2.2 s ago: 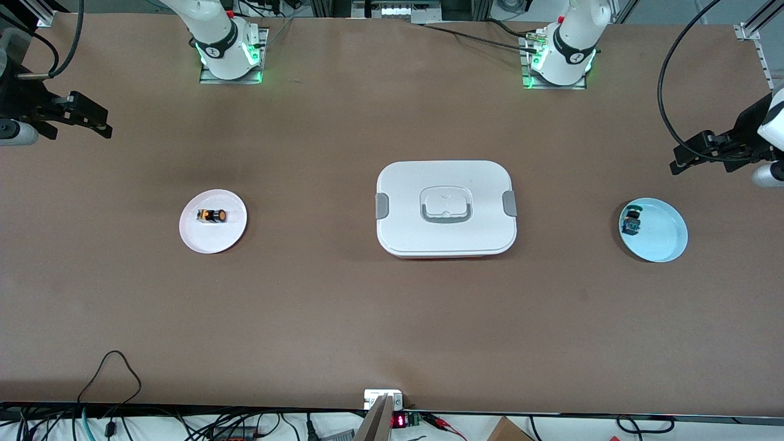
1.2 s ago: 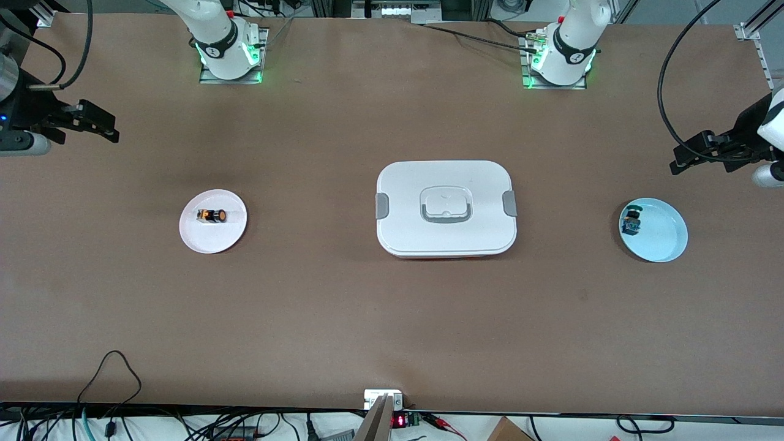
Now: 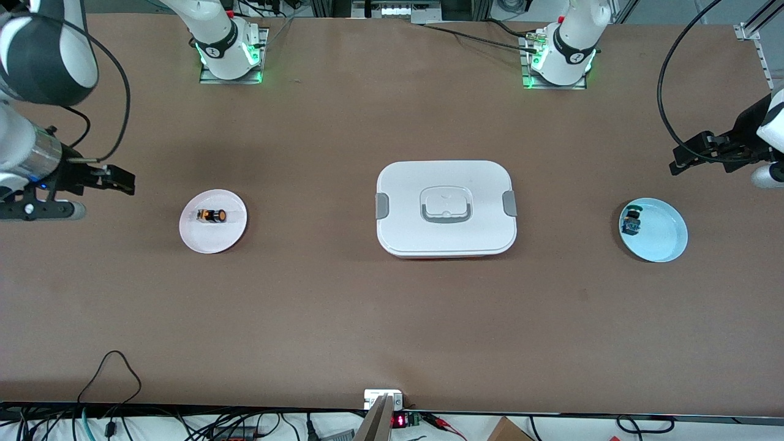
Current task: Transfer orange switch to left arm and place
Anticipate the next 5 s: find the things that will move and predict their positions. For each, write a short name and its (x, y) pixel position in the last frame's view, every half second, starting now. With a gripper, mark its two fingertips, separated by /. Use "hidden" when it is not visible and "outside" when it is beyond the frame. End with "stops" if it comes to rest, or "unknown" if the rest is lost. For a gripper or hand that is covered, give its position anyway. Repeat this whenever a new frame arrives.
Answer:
robot's right gripper: (84, 191)/(131, 191) (119, 209)/(160, 208) (146, 212)/(183, 211) (165, 213)/(199, 212) (179, 213)/(211, 213) (187, 212)/(217, 213) stops

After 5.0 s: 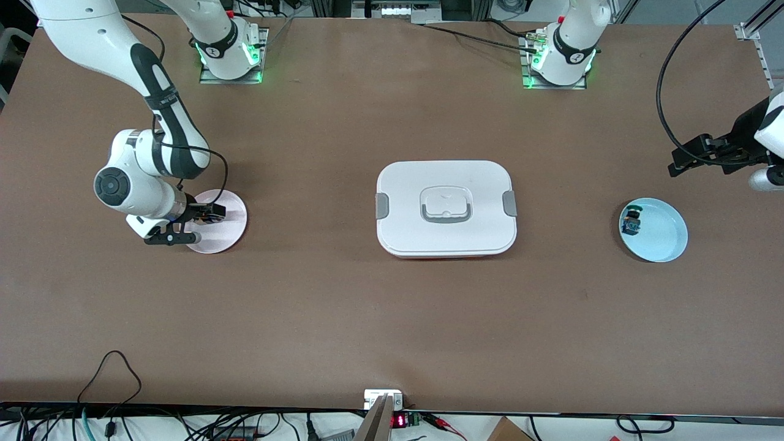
orange switch: (212, 216) (212, 216) (212, 216) (211, 216) (206, 216) (200, 217) (217, 209) (277, 174) (330, 149) (370, 141) (410, 132)
robot's left gripper: (672, 172)/(721, 170) (672, 172)/(721, 170) (672, 172)/(721, 170) (671, 172)/(720, 170) (671, 172)/(720, 170) (668, 172)/(717, 170) (662, 170)/(709, 170) (647, 179)/(690, 181) (628, 146)/(652, 154) stops
robot's right gripper: (190, 216)/(220, 215) (194, 218)/(224, 216) (198, 219)/(222, 216) (199, 219)/(222, 215) (191, 220)/(215, 215) (179, 228)/(206, 219) (198, 226)/(227, 209) (279, 189)/(299, 159) (343, 160)/(346, 122) (420, 141)/(419, 103) (447, 144)/(445, 104)

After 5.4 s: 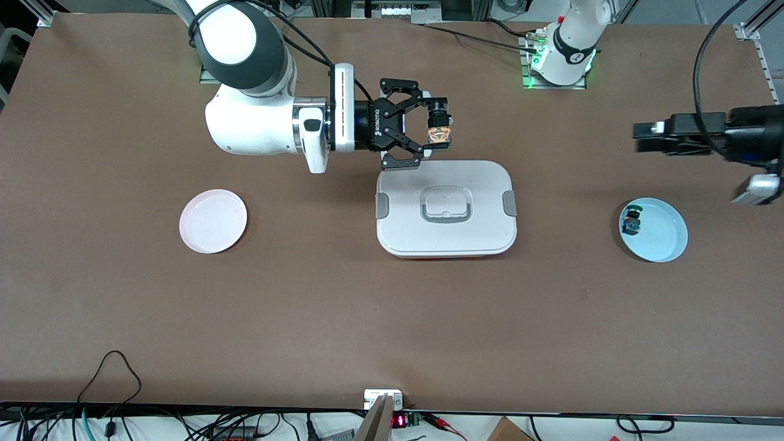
robot's left gripper: (635, 134)/(641, 146) (633, 134)/(639, 147) (629, 122)/(618, 141) (577, 157)/(554, 171) (572, 169)/(548, 181) (579, 148)/(553, 164) (530, 122)/(516, 139) (483, 118)/(479, 131) (460, 122)/(461, 128) (452, 122)/(453, 128) (446, 123)/(447, 126)

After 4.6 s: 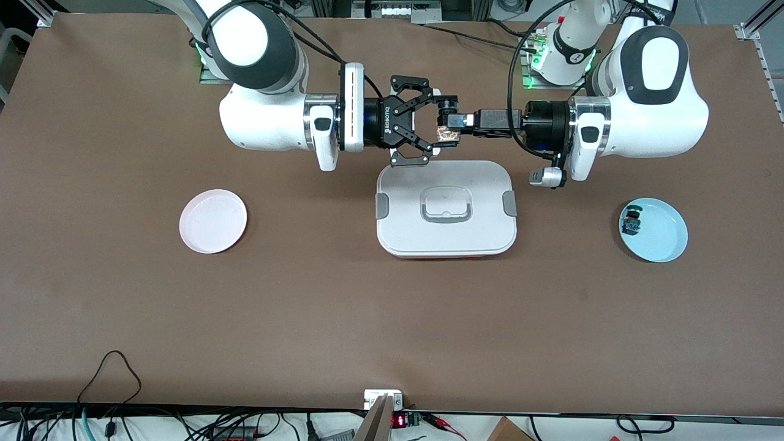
orange switch: (448, 125) (448, 125) (468, 129) (538, 152) (617, 175) (661, 208) (673, 233) (674, 241) (673, 237) (670, 231) (666, 229)
robot's left gripper: (449, 121)/(451, 127) (446, 122)/(447, 126) (461, 131)/(461, 134) (538, 155)/(539, 156) (609, 178)/(620, 178) (663, 216)/(677, 216) (673, 243)/(686, 244) (668, 245)/(681, 245) (665, 241)/(678, 241) (663, 231)/(676, 232) (659, 231)/(672, 232)
robot's right gripper: (457, 142)/(457, 102) (457, 142)/(457, 102) (451, 150)/(451, 96) (419, 169)/(420, 114) (305, 202)/(302, 151) (276, 195)/(277, 150) (232, 198)/(249, 164) (185, 189)/(219, 173) (97, 193)/(143, 183) (72, 185)/(121, 184) (68, 182)/(114, 183)

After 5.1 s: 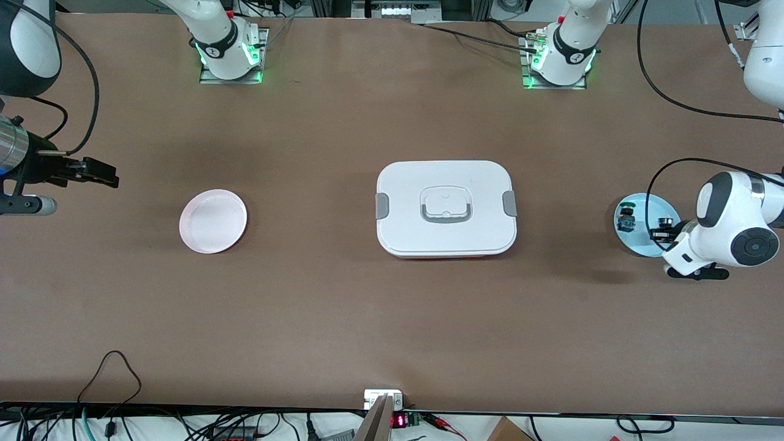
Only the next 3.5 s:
robot's left gripper: (658, 232)/(671, 232) (651, 233)/(666, 233) (657, 243)/(694, 243) (691, 258)/(735, 256) (698, 236)/(751, 237) (679, 212)/(733, 216) (722, 169)/(775, 170) (700, 162)/(750, 163)
robot's right gripper: (68, 182)/(114, 183) (59, 176)/(107, 176) (51, 175)/(100, 175) stops

